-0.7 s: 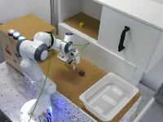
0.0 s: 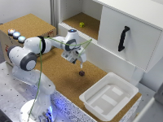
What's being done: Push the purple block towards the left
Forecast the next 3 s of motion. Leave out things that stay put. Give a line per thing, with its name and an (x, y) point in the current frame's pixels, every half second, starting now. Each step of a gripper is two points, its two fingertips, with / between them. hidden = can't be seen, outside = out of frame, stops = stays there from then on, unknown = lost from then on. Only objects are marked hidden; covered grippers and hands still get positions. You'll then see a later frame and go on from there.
gripper: (81, 63)/(75, 60) (90, 69)/(84, 66) (90, 72)/(88, 71) (86, 72)/(86, 72) (82, 71)/(82, 70) (77, 67)/(76, 67) (71, 65)/(71, 65)

